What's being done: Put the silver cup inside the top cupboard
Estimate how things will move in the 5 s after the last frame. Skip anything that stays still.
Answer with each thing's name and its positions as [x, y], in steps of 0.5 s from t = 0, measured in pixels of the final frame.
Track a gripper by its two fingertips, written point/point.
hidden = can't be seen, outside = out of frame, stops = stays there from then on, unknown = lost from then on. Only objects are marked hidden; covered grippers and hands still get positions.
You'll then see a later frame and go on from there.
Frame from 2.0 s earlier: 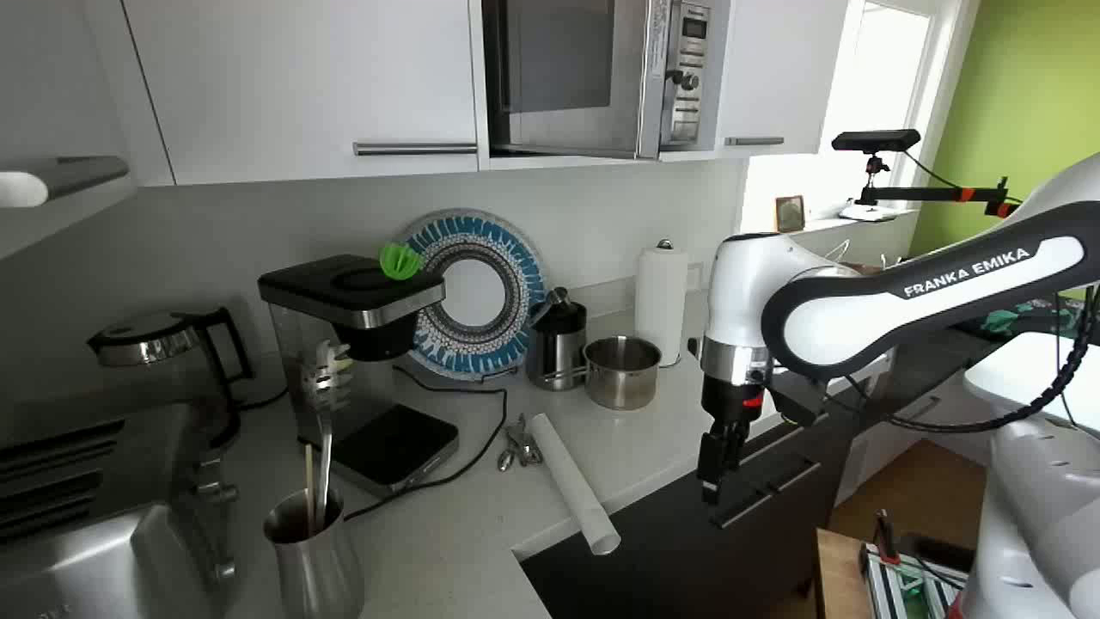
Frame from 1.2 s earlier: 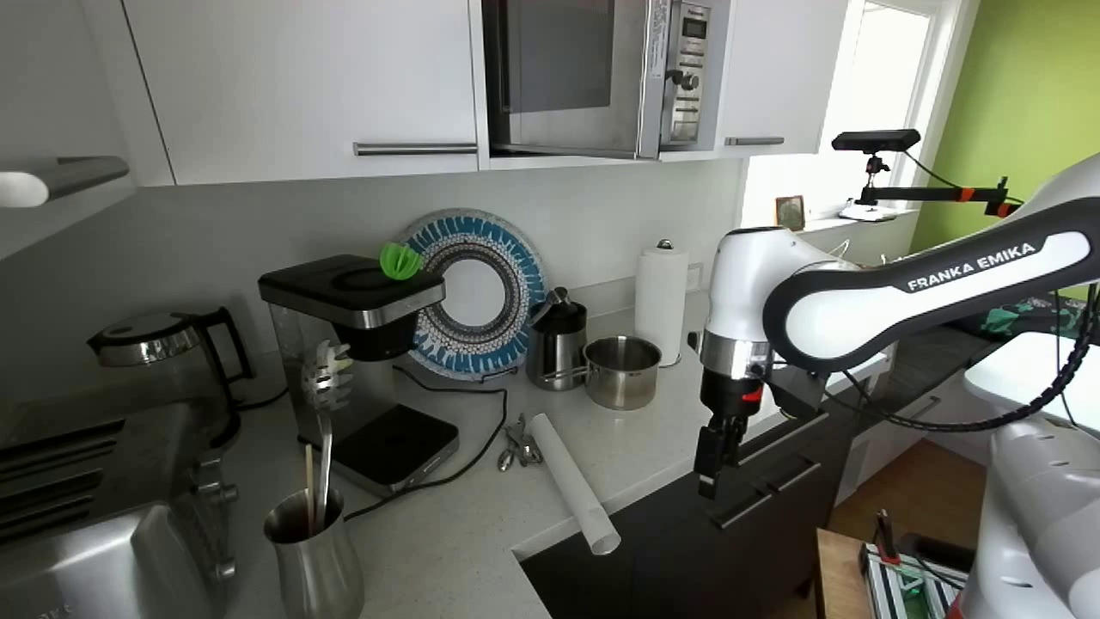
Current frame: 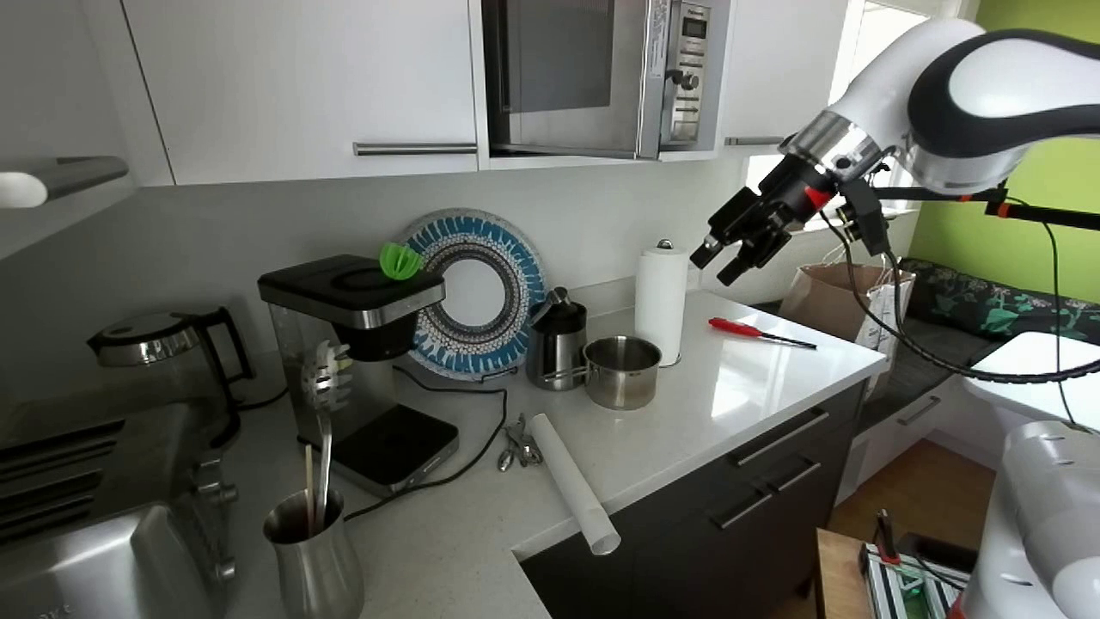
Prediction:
gripper: [718, 284]/[693, 270] [751, 215]/[728, 189] [736, 202]/[721, 159] [727, 169]/[709, 117] [683, 175]/[659, 123] [660, 179]/[633, 124] [671, 171]/[646, 116] [748, 167]/[718, 131] [726, 205]/[691, 179] [680, 235]/[645, 214] [649, 271]/[614, 252]

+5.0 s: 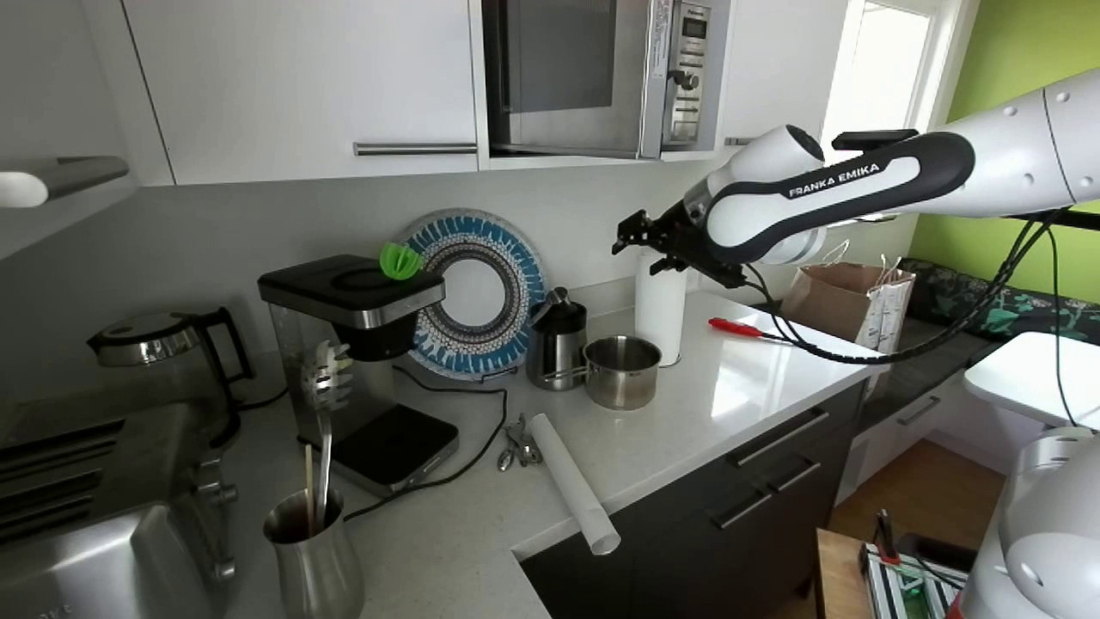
small silver measuring cup: [552, 301] [552, 301] [552, 301] [552, 301] [552, 301] [552, 301] [551, 298] [561, 288] [606, 255] [660, 217] [665, 185]
gripper: [649, 271]/[614, 252] [639, 292]/[602, 278] [612, 284]/[576, 269] [613, 285]/[577, 271] [588, 298]/[556, 286] [576, 303]/[551, 294] [565, 298]/[560, 296] [576, 290]/[574, 289] [620, 265]/[618, 264] [680, 224]/[678, 223] [683, 192]/[682, 190]

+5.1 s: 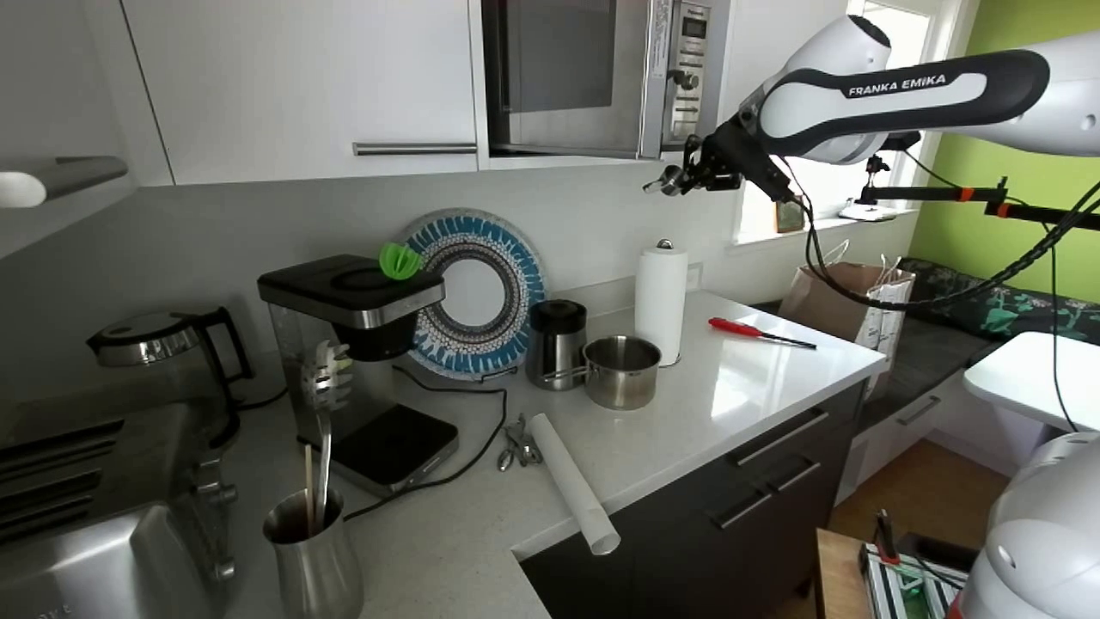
small silver measuring cup: [665, 181] [665, 138] hidden hidden hidden hidden hidden hidden hidden hidden hidden
gripper: [683, 191]/[681, 190] [671, 144]/[670, 142] [634, 106]/[633, 104] [621, 98]/[621, 96] [603, 99]/[602, 97] [582, 111]/[578, 105] [584, 110]/[569, 80] [617, 96]/[598, 53] [683, 105]/[652, 70] [717, 177]/[676, 156] [739, 233]/[695, 230]

